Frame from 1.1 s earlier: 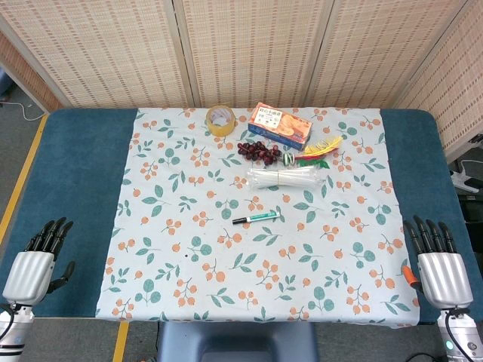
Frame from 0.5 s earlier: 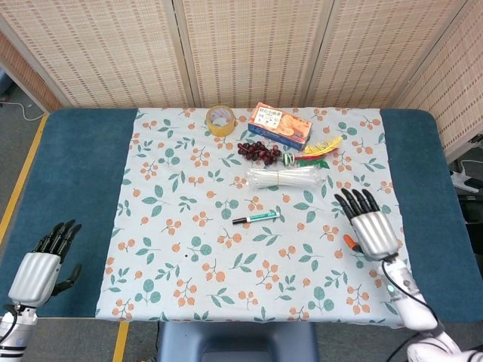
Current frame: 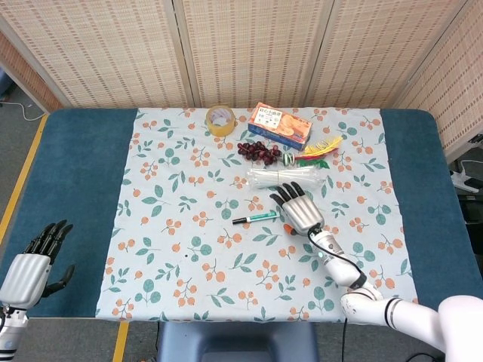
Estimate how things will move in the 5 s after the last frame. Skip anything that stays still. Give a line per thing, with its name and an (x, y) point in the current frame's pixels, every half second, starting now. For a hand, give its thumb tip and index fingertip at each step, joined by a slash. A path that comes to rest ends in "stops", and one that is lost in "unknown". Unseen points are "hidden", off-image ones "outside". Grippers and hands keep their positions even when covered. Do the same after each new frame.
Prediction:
green and white marker: (260, 217) (260, 217) (261, 220) (262, 223) (262, 226) (269, 220) (273, 213) (268, 197) (237, 190) (214, 190) (205, 191)
black marker cap: (239, 221) (239, 221) (240, 224) (241, 225) (242, 225) (248, 218) (250, 210) (247, 187) (214, 181) (191, 181) (181, 182)
left robot hand: (72, 266)/(72, 225) (73, 266)/(73, 225) (72, 267)/(72, 226) (72, 267)/(71, 226) (72, 267)/(71, 226) (72, 265)/(72, 224) (91, 249)/(96, 211) (124, 217)/(130, 188) (140, 199)/(144, 170) (149, 195)/(153, 164) (159, 194)/(163, 166)
right robot hand: (285, 225)/(271, 195) (268, 227)/(257, 204) (262, 226)/(256, 213) (262, 228)/(257, 217) (263, 230)/(259, 220) (269, 224)/(265, 214) (272, 217)/(270, 207) (263, 201)/(266, 191) (232, 194)/(234, 183) (209, 194)/(211, 183) (200, 195)/(202, 185)

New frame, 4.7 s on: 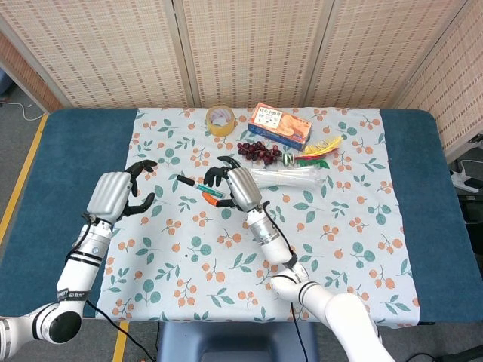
green and white marker: (208, 190) (203, 192) (199, 194) (195, 196) (193, 197) (191, 198) (191, 198) (192, 198) (192, 198) (198, 203) (216, 221)
black marker cap: (186, 180) (179, 182) (176, 184) (173, 186) (170, 188) (167, 190) (167, 190) (168, 190) (165, 187) (157, 192) (157, 217)
left robot hand: (152, 195)/(156, 164) (162, 193)/(167, 168) (165, 193)/(170, 173) (168, 193)/(171, 179) (168, 193)/(170, 183) (167, 195)/(168, 185) (167, 195)/(167, 186) (168, 194)/(168, 185) (166, 192)/(166, 183) (157, 196)/(158, 187) (157, 221)/(159, 213)
right robot hand: (204, 194)/(205, 183) (198, 196)/(200, 185) (194, 198)/(196, 187) (190, 199)/(192, 189) (188, 201)/(189, 191) (186, 202)/(188, 192) (187, 202)/(188, 191) (187, 201)/(189, 191) (188, 202)/(190, 192) (197, 208)/(198, 197) (217, 226)/(216, 215)

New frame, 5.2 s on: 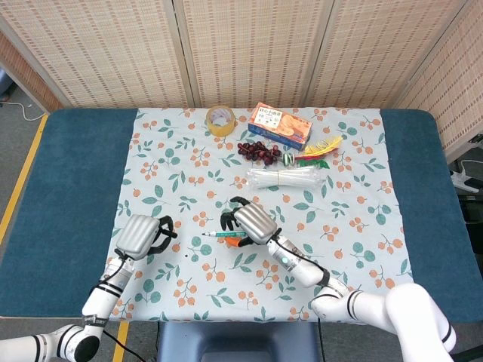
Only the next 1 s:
green and white marker: (224, 234) (239, 249) (245, 249)
black marker cap: (169, 234) (179, 244) (174, 248)
left robot hand: (169, 238)/(171, 229) (180, 246)/(185, 236) (179, 247)/(188, 216)
right robot hand: (226, 239)/(223, 228) (240, 253)/(237, 243) (249, 253)/(230, 221)

